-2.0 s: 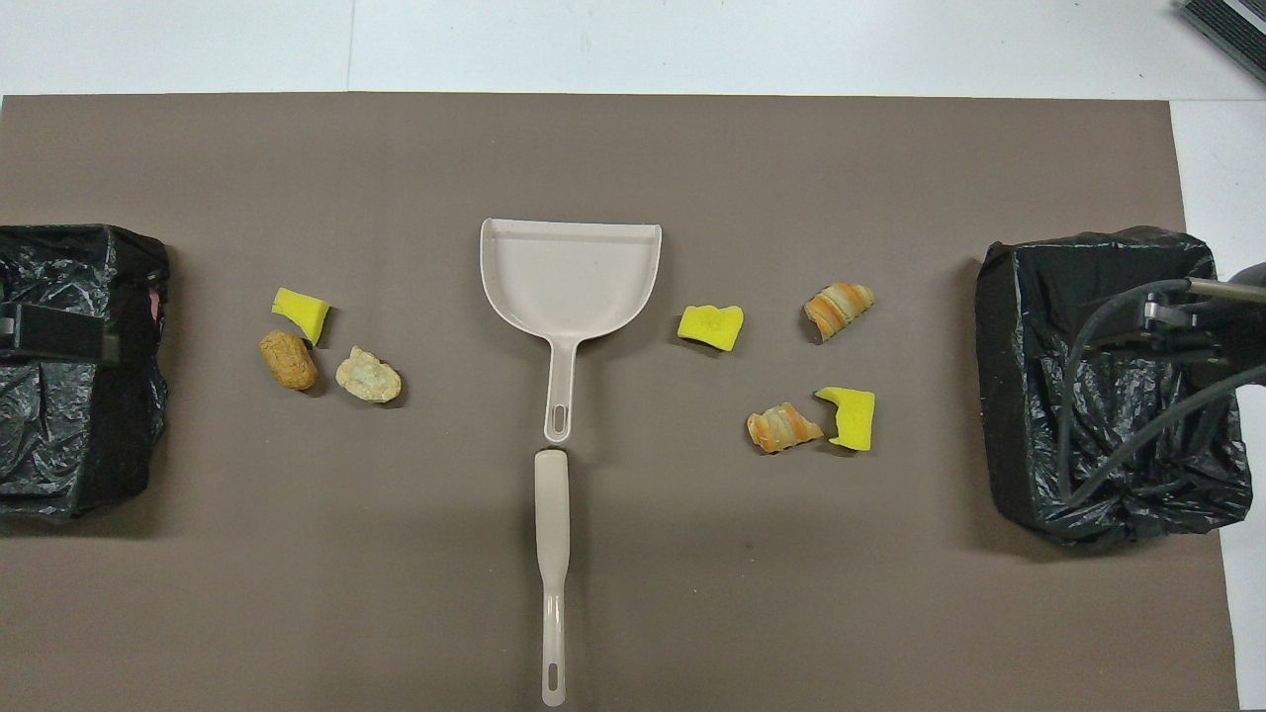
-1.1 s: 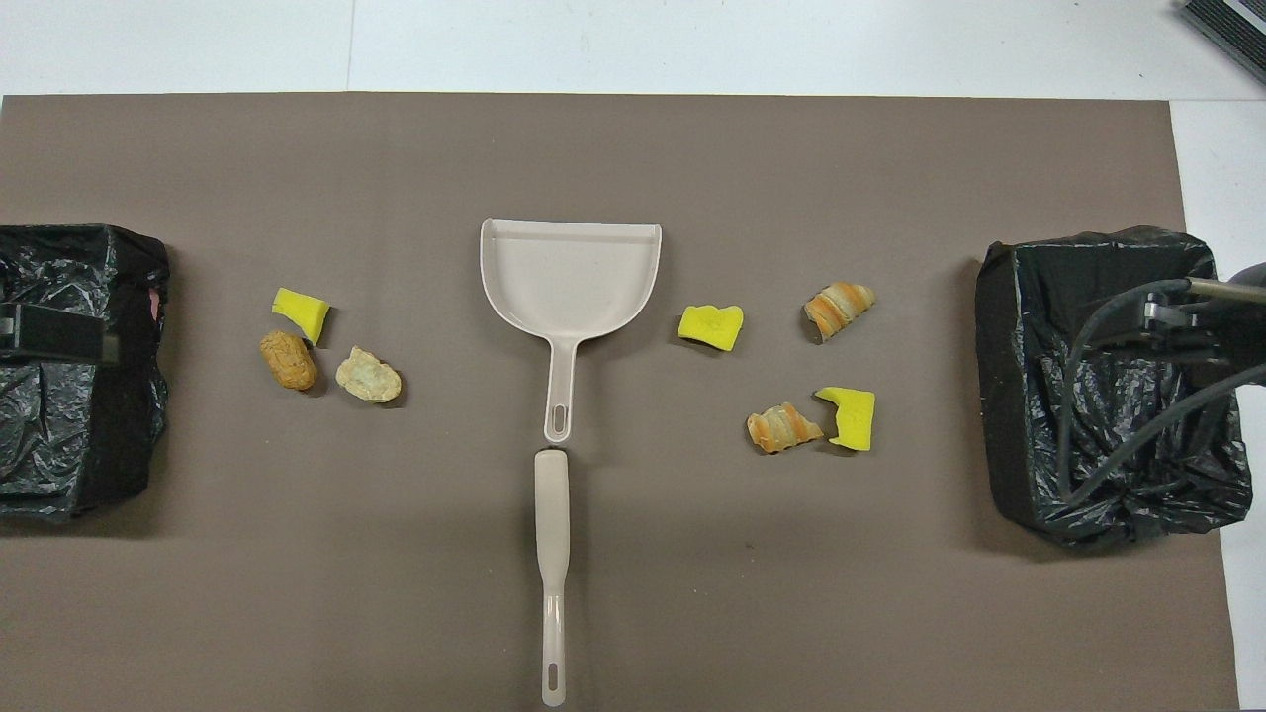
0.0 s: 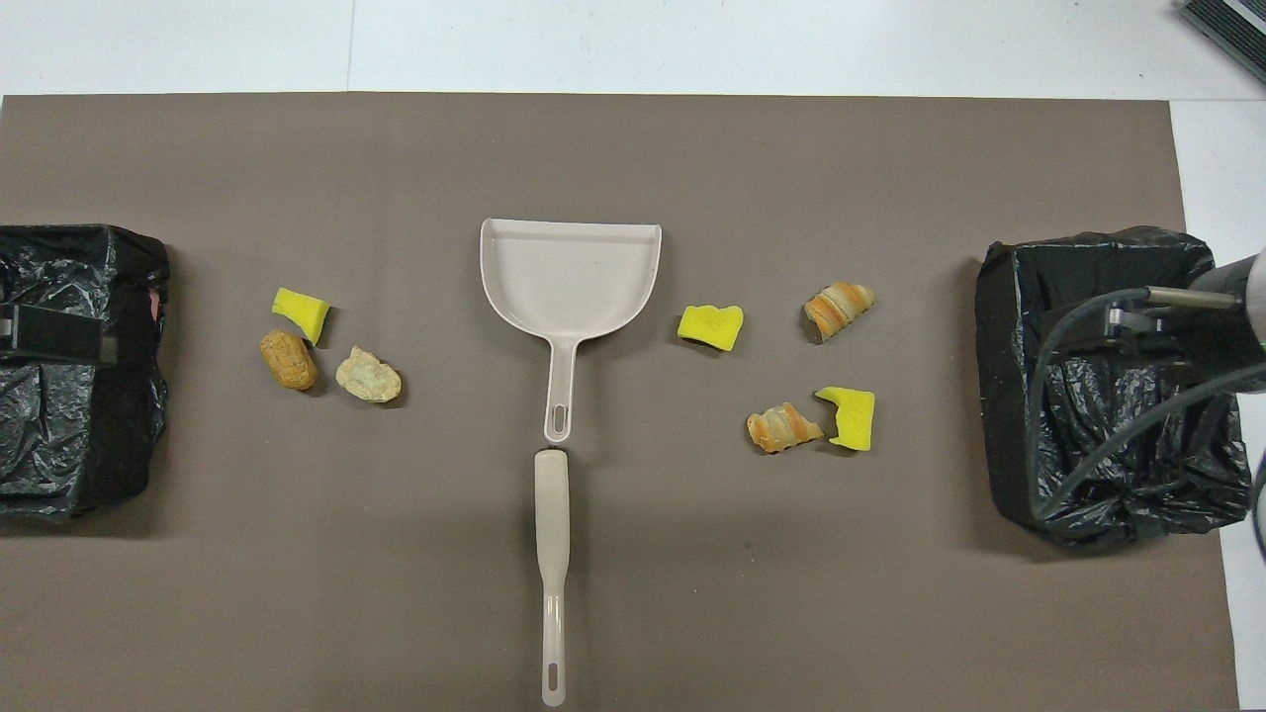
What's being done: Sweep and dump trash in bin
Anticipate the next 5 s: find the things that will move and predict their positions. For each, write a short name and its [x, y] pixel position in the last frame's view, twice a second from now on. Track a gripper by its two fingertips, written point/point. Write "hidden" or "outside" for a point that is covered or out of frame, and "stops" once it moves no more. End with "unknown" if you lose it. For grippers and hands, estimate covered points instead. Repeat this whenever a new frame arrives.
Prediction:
beige hand brush: [552, 562] [552, 562] [552, 562] [552, 562] [552, 562] [552, 562] [551, 562] [545, 563] [518, 562] [439, 563] [307, 509]
robot's left gripper: [100, 350]/outside [157, 396]/[37, 397] [286, 507]/[184, 500] [394, 605]/[306, 585] [491, 628]/[409, 612] [555, 617]/[479, 605] [578, 613]/[505, 603] [556, 605]/[532, 602] [525, 596]/[505, 594] [443, 609]/[422, 606] [323, 556]/[300, 558]
robot's right gripper: [1165, 368]/[1048, 349] [946, 343]/[843, 327] [737, 348]/[652, 333] [618, 372]/[539, 361] [594, 373]/[518, 366] [591, 363]/[526, 359] [589, 370]/[535, 367] [593, 367]/[541, 366] [590, 361]/[550, 359] [575, 362]/[551, 362] [588, 344]/[564, 351]

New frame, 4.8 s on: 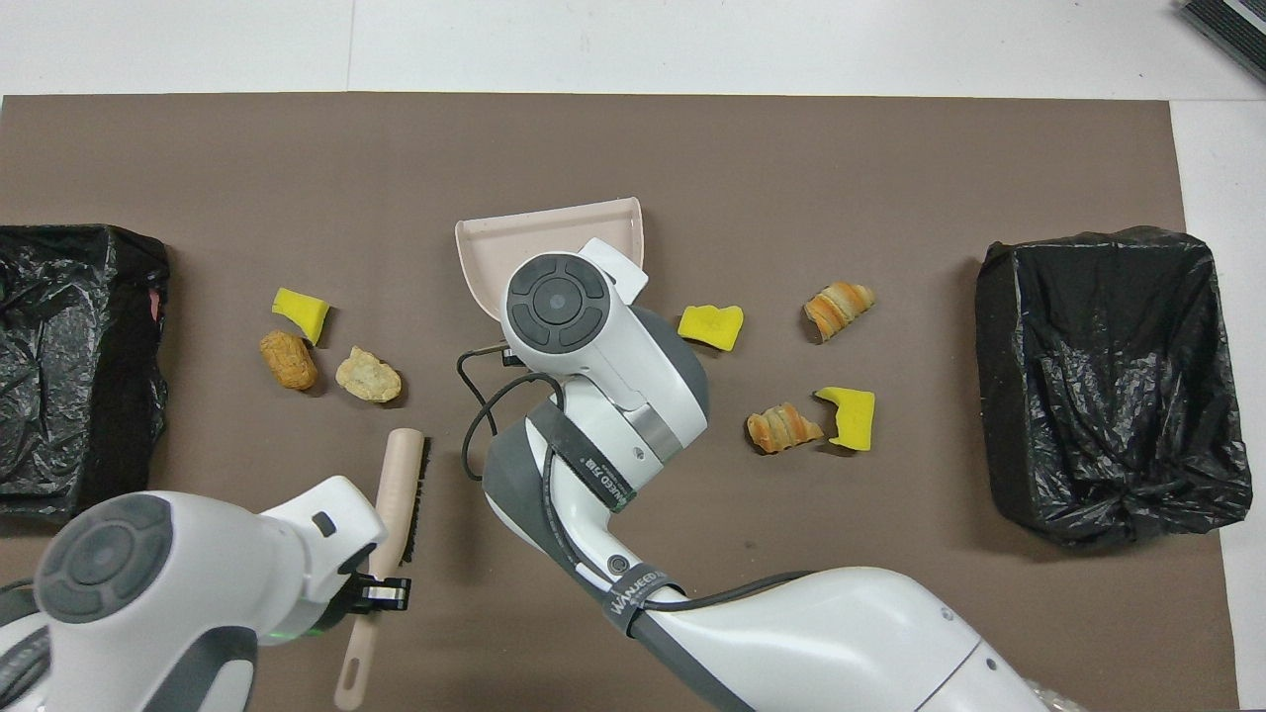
beige dustpan: [558, 279] [552, 289] [561, 310] [569, 333] [571, 348] [567, 345] [566, 342] stops
beige hand brush: [386, 554] [209, 454] [200, 415] [213, 398] [267, 412] [383, 423] [461, 421] [361, 375] [291, 358] [389, 378] [480, 392]
yellow-green sponge piece: [301, 312] [301, 312] [301, 312] [301, 312] [314, 307] [352, 302] [368, 303] [368, 303] [368, 303] [440, 320] [508, 336]
brown nugget: [289, 360] [289, 360] [289, 360] [290, 359] [313, 360] [423, 369] [508, 376] [525, 375] stops
pale bread piece: [368, 376] [368, 376] [368, 376] [368, 376] [376, 376] [481, 385] [559, 386] [564, 379] [564, 376] stops
robot's left gripper: [393, 599]/[371, 599] [226, 503]/[203, 509] [173, 434]/[151, 440] [217, 438]/[196, 444] [269, 450]/[249, 453] [392, 461]/[373, 465] [502, 475]/[483, 479] [380, 415]/[359, 419] [270, 393]/[249, 397] [394, 416]/[376, 418] [506, 440]/[487, 440]
robot's right gripper: [580, 350]/[556, 353] [600, 346]/[578, 358] [627, 328]/[615, 349] [655, 309]/[656, 333] [647, 324]/[649, 348] stops

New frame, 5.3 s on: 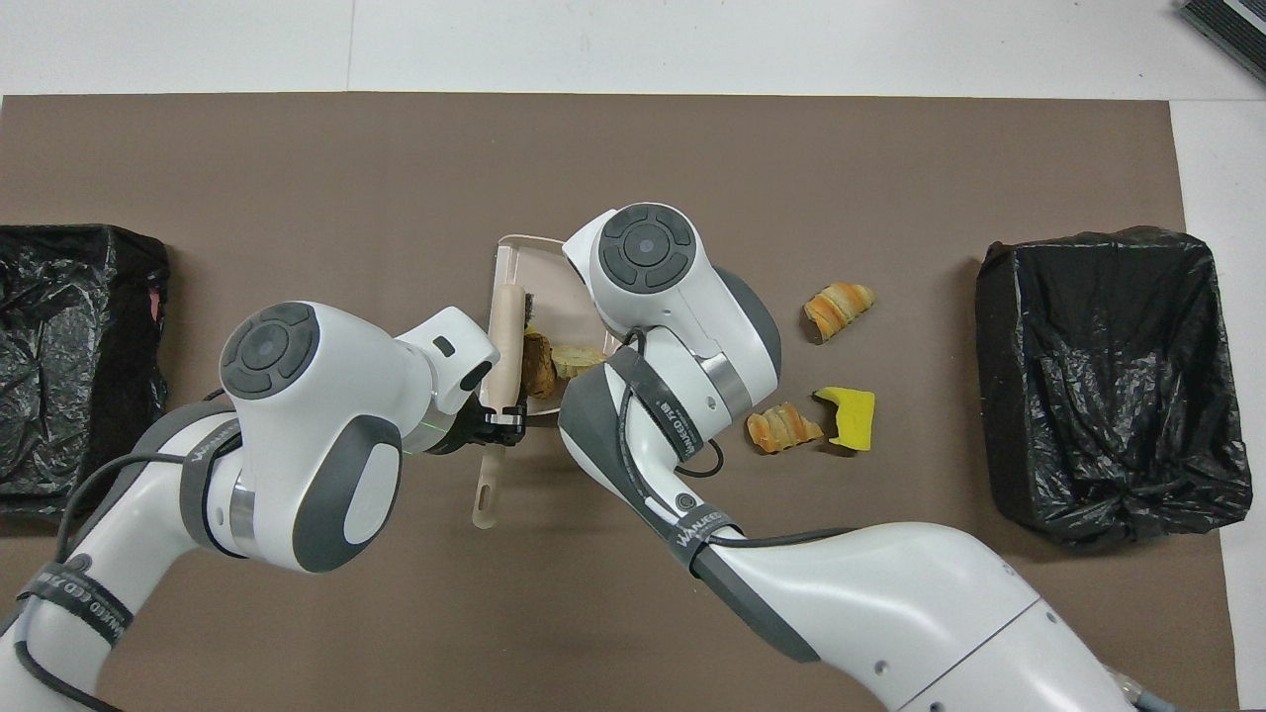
beige dustpan: [562, 330] [556, 321] [557, 316] [561, 310] [569, 303] [618, 292] [784, 290] [1009, 323] [1137, 343] [1186, 354] [1199, 342]
beige hand brush: [500, 394] [477, 382] [495, 420] [504, 467] [485, 527] [462, 559] [502, 545] [541, 548] [542, 551] [535, 550] [530, 551]
yellow-green sponge piece: [528, 340] hidden hidden [505, 365] [512, 358] [558, 348] [719, 357] [943, 390] [1051, 416] [1072, 441] [1082, 455]
brown nugget: [536, 366] [526, 364] [539, 362] [549, 357] [552, 349] [598, 340] [767, 348] [992, 382] [1084, 399] [1071, 406] [1058, 428]
pale bread piece: [578, 360] [572, 354] [579, 342] [586, 332] [593, 326] [641, 319] [814, 324] [1041, 357] [1134, 371] [1118, 370] [1081, 363]
robot's left gripper: [507, 433]/[487, 434] [482, 426]/[462, 427] [499, 449]/[480, 451] [510, 507]/[491, 507] [485, 581]/[464, 580] [462, 610]/[438, 614] [516, 585]/[494, 588] [562, 582]/[542, 585] [554, 586]/[534, 587] [547, 586]/[527, 588] [543, 589]/[518, 592]
robot's right gripper: [641, 319]/[638, 343] [639, 312]/[636, 336] [640, 307]/[637, 330] [646, 302]/[643, 325] [648, 300]/[645, 323] [687, 282]/[682, 306] [896, 287]/[891, 316] [1134, 316]/[1132, 344] outside outside outside

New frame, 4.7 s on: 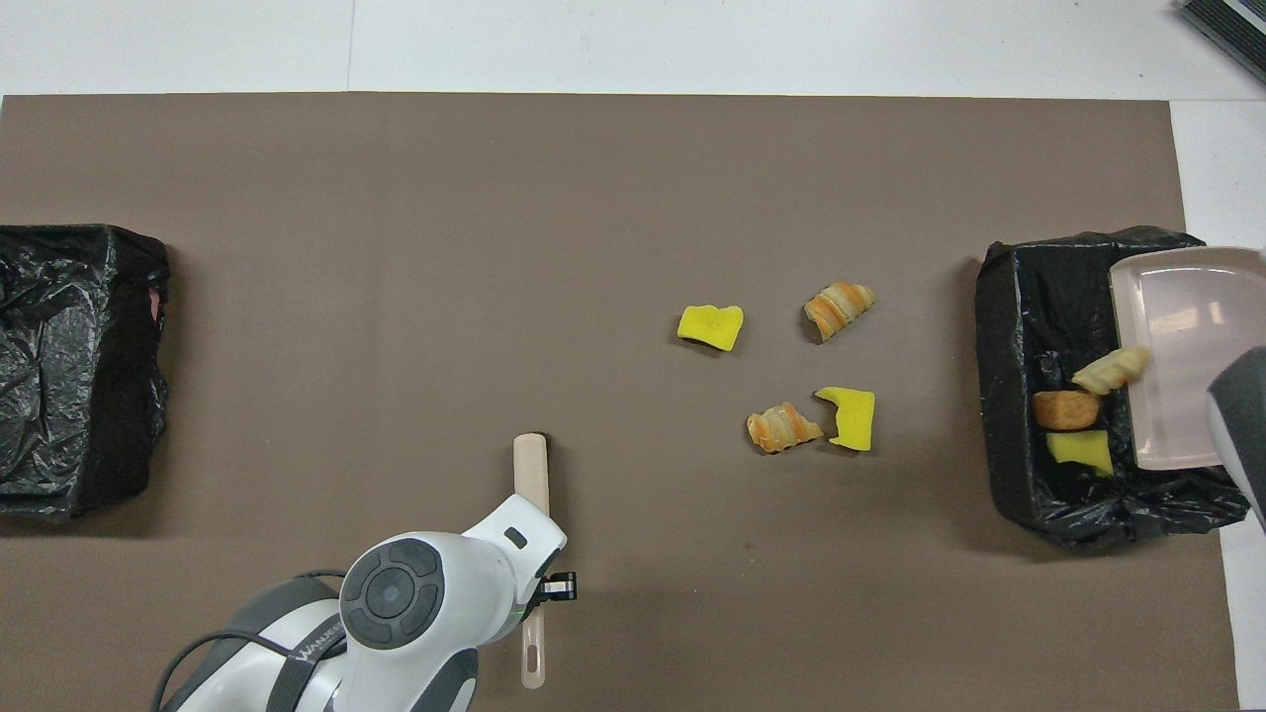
beige dustpan: [1207, 358] [1193, 331] [1085, 276] [895, 218] [733, 212] [610, 233] [546, 246] [515, 260] stops
brown nugget: [1066, 409] [1053, 441] [1048, 451] stops
pale bread piece: [1112, 370] [1061, 358] [1044, 354] hidden hidden [1044, 354] stops
robot's left gripper: [545, 586]/[525, 588] [551, 588]/[504, 593] [539, 547]/[466, 560] [397, 460]/[316, 474] [257, 426]/[167, 433] [206, 359]/[109, 366] [200, 283]/[106, 291] [201, 267]/[108, 274] [202, 267]/[108, 274] [206, 268]/[112, 274] [264, 249]/[173, 260]
robot's right gripper: outside outside [1251, 257]/[1245, 292] [983, 253]/[964, 281] [788, 260]/[762, 271] [626, 312]/[600, 315] [565, 312]/[540, 313] [520, 338]/[495, 337] [533, 325]/[504, 323] [561, 297]/[507, 291] [562, 389]/[473, 384]

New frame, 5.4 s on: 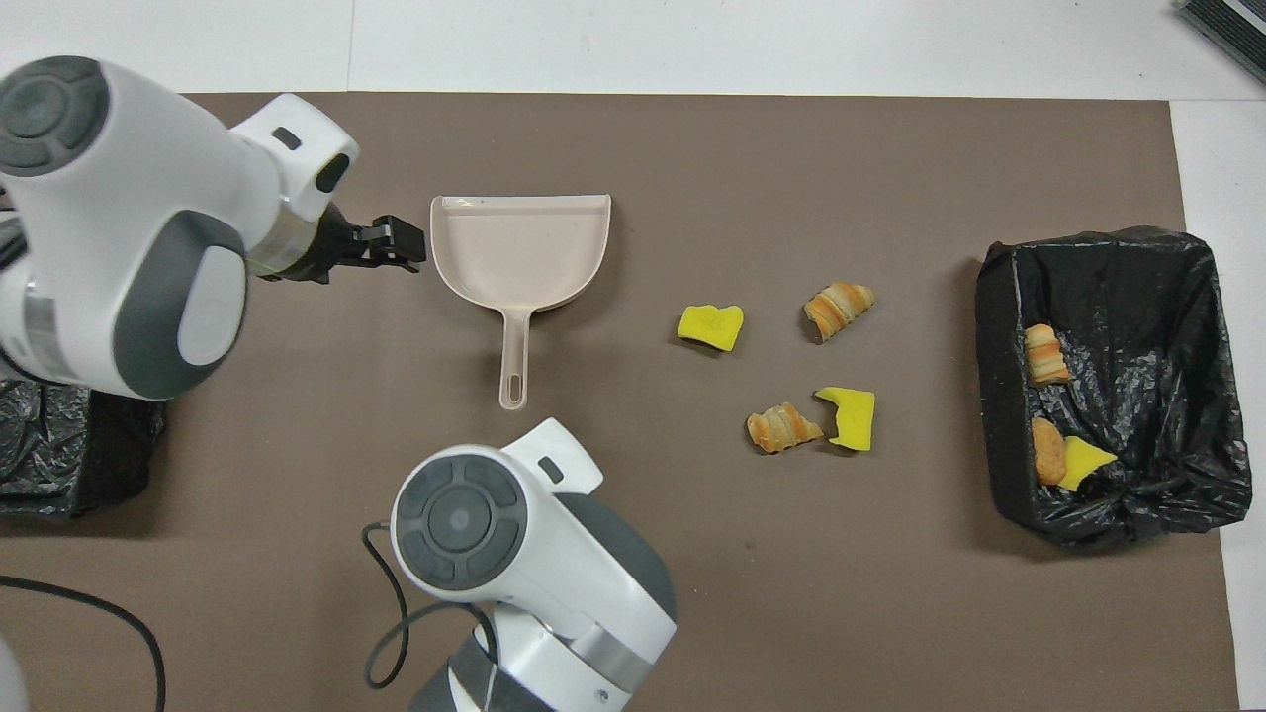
beige dustpan: [518, 265] [518, 265] [518, 265] [518, 265] [518, 264] [468, 266] [399, 269] [392, 357] [464, 371] stops
beige hand brush: hidden [528, 552] [528, 552] [528, 552] [528, 550] [580, 522] [651, 484] [795, 484] [872, 481] [845, 467] [735, 425]
yellow sponge piece: [710, 326] [710, 326] [710, 326] [710, 326] [710, 326] [710, 326] [710, 326] [710, 326] [710, 326] [709, 326] [682, 306]
notched yellow sponge piece: [849, 417] [849, 417] [849, 417] [849, 417] [849, 417] [849, 417] [849, 417] [849, 417] [849, 417] [831, 396] [721, 354]
striped croissant piece: [783, 427] [783, 427] [783, 427] [783, 427] [783, 427] [783, 427] [783, 427] [783, 427] [783, 427] [781, 427] [720, 433]
robot's left gripper: [404, 259]/[321, 270] [516, 316]/[439, 324] [536, 353]/[465, 358] [542, 359]/[482, 363] [527, 362]/[502, 364] [481, 349]/[456, 343] [302, 341]/[282, 321] [254, 397]/[245, 372] [348, 430]/[338, 407] [355, 444]/[337, 416] [372, 466]/[331, 406]
robot's right gripper: [553, 523]/[467, 518] [564, 616]/[487, 612] [579, 628]/[508, 625] [569, 635]/[504, 637] [546, 631]/[522, 632] [540, 617]/[518, 616] [631, 568]/[609, 561] [768, 569]/[747, 558] [861, 555]/[841, 545] [836, 541]/[816, 532] [738, 497]/[718, 492]

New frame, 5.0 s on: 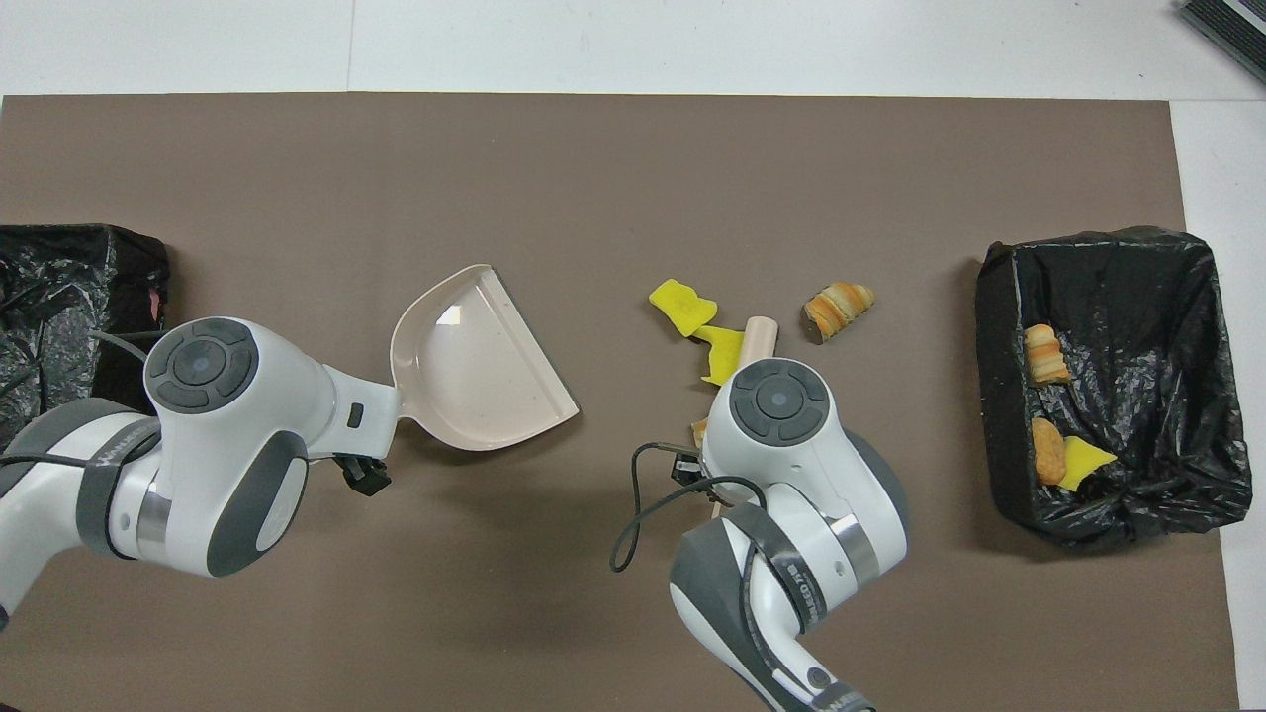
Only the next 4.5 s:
beige dustpan: [467, 368] [467, 368] [461, 368] [483, 364] [499, 384] [505, 396] [508, 406] [508, 407] [508, 407] [519, 409]
beige hand brush: [736, 425] [663, 427] [709, 390] [826, 321] [889, 311] [834, 326] [738, 347] [662, 382] [573, 428] [571, 436]
yellow sponge piece: [683, 307] [646, 291] [649, 287] [649, 287] [649, 287] [649, 287] [649, 287] [600, 311] [503, 361] [492, 372]
notched yellow sponge piece: [722, 354] [635, 362] [640, 358] [641, 358] [641, 358] [641, 358] [641, 358] [604, 380] [529, 438] [519, 453]
striped croissant piece: [839, 309] [839, 309] [839, 309] [839, 309] [839, 309] [784, 328] [711, 355] [633, 403] hidden hidden
striped croissant piece: [720, 433] hidden [680, 455] [680, 455] [680, 455] [680, 455] [680, 455] hidden [665, 409] hidden
robot's left gripper: [372, 466]/[331, 406] [366, 449]/[353, 428] [344, 428]/[336, 405] [364, 414]/[357, 390] [383, 433]/[377, 410] [390, 459]/[383, 435] [392, 461]/[384, 437] [392, 461]/[384, 437] [392, 460]/[384, 437] [397, 452]/[391, 428]
robot's right gripper: [739, 497]/[719, 492] [670, 504]/[649, 502] [717, 465]/[695, 464] [844, 392]/[822, 392] [928, 377]/[907, 378] [872, 384]/[852, 387] [756, 417]/[737, 421] [692, 452]/[673, 457] [598, 512]/[578, 518] [612, 521]/[590, 528]

